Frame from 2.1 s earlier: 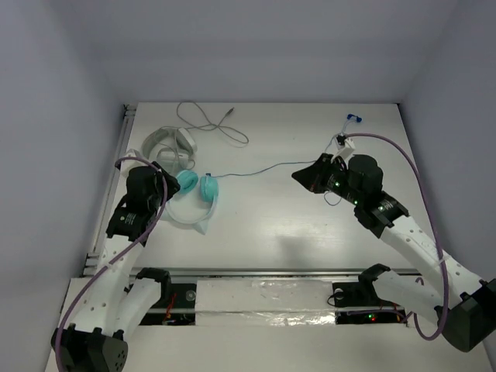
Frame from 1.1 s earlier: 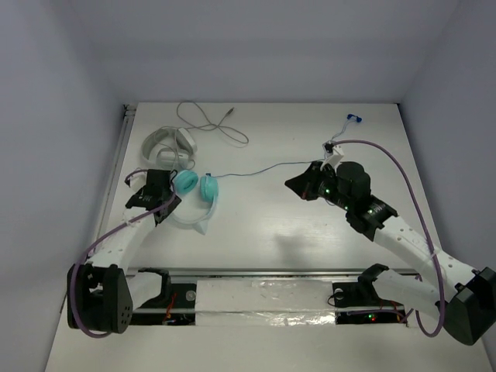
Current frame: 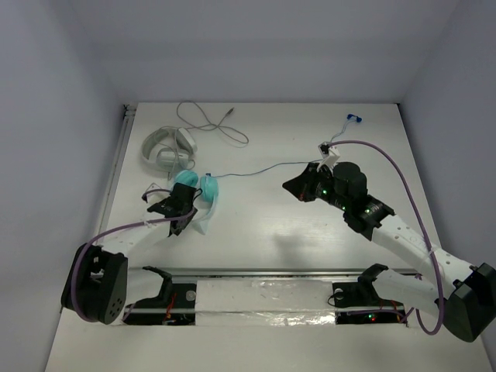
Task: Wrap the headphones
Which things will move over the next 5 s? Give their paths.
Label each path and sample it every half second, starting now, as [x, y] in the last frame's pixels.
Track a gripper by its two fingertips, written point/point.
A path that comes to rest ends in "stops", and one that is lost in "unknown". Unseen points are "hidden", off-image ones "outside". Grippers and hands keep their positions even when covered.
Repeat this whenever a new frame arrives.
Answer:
teal cat-ear headphones with blue cable: [192, 198] [210, 192] [230, 161] [247, 147] [255, 145] [253, 135] [239, 117] [237, 106] [235, 105] [230, 91] [225, 73]
robot's left gripper: [178, 224]/[187, 213] [181, 220]/[184, 217] [189, 182]/[193, 181] [216, 147]/[219, 146] [223, 145]/[227, 145] [225, 132]/[229, 132] [212, 116]/[215, 115] [205, 109]/[208, 109] [204, 110]/[207, 110] [198, 85]/[201, 84] [196, 75]/[199, 74]
robot's right gripper: [282, 185]/[282, 185] [283, 184]/[283, 184] [284, 182]/[284, 182] [288, 175]/[291, 175] [294, 168]/[305, 169] [293, 155]/[301, 154] [284, 162]/[284, 162] [302, 154]/[312, 151] [291, 151]/[304, 148] [289, 142]/[300, 140] [285, 151]/[289, 150]

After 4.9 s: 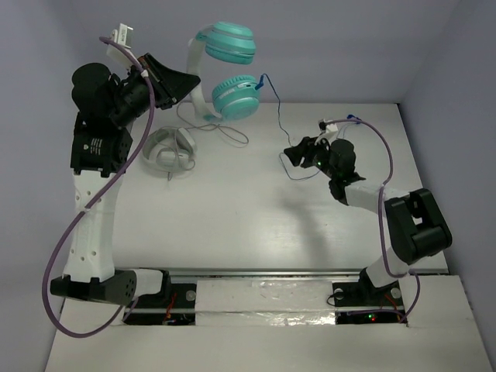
teal cat-ear headphones with blue cable: [225, 73] [225, 74] [212, 91] [236, 127] [255, 158] [257, 175] [263, 189] [270, 192] [271, 186] [272, 170] [274, 157]
robot's left gripper: [195, 77]/[198, 76] [199, 83]/[201, 82] [185, 110]/[187, 107] [203, 134]/[207, 133] [231, 154]/[235, 154] [230, 164]/[233, 165] [242, 172]/[245, 173] [249, 178]/[252, 180] [249, 172]/[252, 173] [249, 153]/[251, 154] [248, 142]/[251, 143]
robot's right gripper: [284, 150]/[293, 148] [287, 152]/[287, 152] [272, 173]/[272, 173] [261, 182]/[261, 182] [275, 171]/[275, 171] [285, 164]/[285, 164] [287, 157]/[287, 157] [299, 147]/[299, 147] [304, 152]/[304, 152] [293, 157]/[293, 157] [282, 150]/[296, 147]

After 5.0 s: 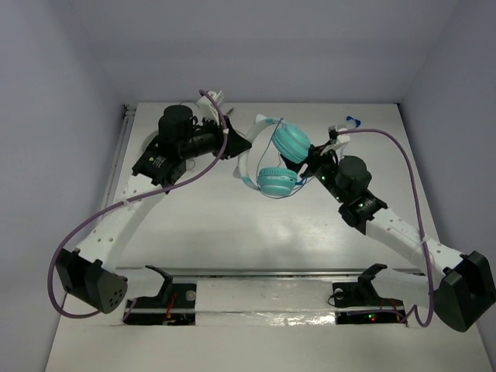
teal cat-ear headphones with blue cable: [274, 157] [272, 137] [274, 130] [270, 117] [248, 115] [239, 128] [251, 167] [260, 191] [263, 198] [266, 198] [271, 181]
robot's left gripper: [249, 142]/[251, 143] [243, 123]/[246, 124] [242, 116]/[246, 117] [238, 109]/[242, 109] [211, 121]/[215, 120] [201, 134]/[205, 133] [223, 165]/[227, 165] [234, 182]/[238, 183] [235, 183]/[239, 185] [241, 186]/[244, 187] [242, 168]/[246, 169]
robot's right gripper: [282, 151]/[295, 148] [270, 167]/[284, 163] [271, 170]/[283, 168] [273, 173]/[273, 173] [267, 197]/[267, 197] [269, 198]/[269, 198] [276, 182]/[276, 182] [281, 169]/[281, 169] [291, 158]/[292, 158] [291, 156]/[295, 155] [287, 160]/[289, 160]

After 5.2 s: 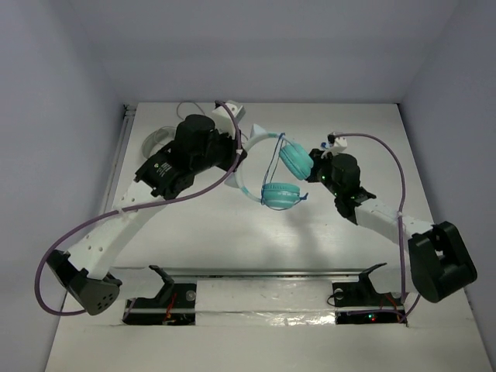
teal cat-ear headphones with blue cable: [273, 170] [272, 152] [270, 136] [270, 126] [270, 125] [270, 123] [270, 122] [270, 122] [271, 121] [272, 121] [274, 116]
robot's left gripper: [243, 152]/[247, 154] [239, 140]/[243, 142] [236, 120]/[239, 122] [235, 111]/[239, 112] [233, 105]/[237, 107] [233, 107]/[237, 108] [233, 106]/[238, 107] [234, 106]/[238, 107] [234, 106]/[238, 107] stops
robot's right gripper: [292, 163]/[297, 162] [287, 166]/[299, 166] [288, 160]/[296, 159] [290, 160]/[306, 160] [289, 149]/[305, 149] [290, 157]/[293, 156] [288, 164]/[300, 163] [281, 166]/[292, 164] [278, 169]/[289, 165] [274, 168]/[287, 166] [271, 165]/[280, 164]

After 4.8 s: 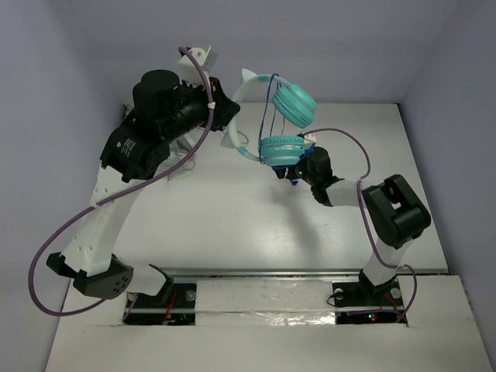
teal cat-ear headphones with blue cable: [272, 120] [277, 112] [260, 104] [243, 95] [259, 157] [263, 193] [264, 202] [266, 199] [268, 197] [272, 185] [276, 171]
robot's left gripper: [235, 104]/[239, 105] [239, 98]/[243, 99] [216, 74]/[220, 74] [207, 98]/[211, 97] [229, 151]/[233, 152] [231, 180]/[235, 181] [239, 191]/[242, 193] [244, 188]/[247, 190] [243, 180]/[246, 182] [248, 168]/[250, 169] [248, 163]/[251, 163]
robot's right gripper: [272, 166]/[283, 164] [273, 169]/[273, 169] [257, 200]/[257, 200] [249, 219]/[249, 219] [271, 187]/[271, 187] [285, 167]/[285, 167] [294, 158]/[294, 158] [292, 164]/[292, 164] [290, 166]/[290, 166] [279, 176]/[281, 176] [277, 190]/[279, 189]

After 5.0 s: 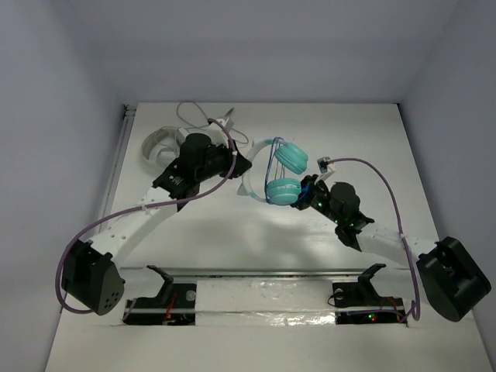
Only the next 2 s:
teal cat-ear headphones with blue cable: [276, 171] [285, 180] stops
robot's left gripper: [248, 163]/[251, 163] [258, 177]/[261, 177] [255, 190]/[258, 189] [254, 180]/[260, 179] [227, 164]/[256, 162]
robot's right gripper: [277, 190]/[279, 189] [288, 205]/[290, 205] [291, 217]/[296, 219] [302, 205]/[302, 205] [333, 167]/[350, 171]

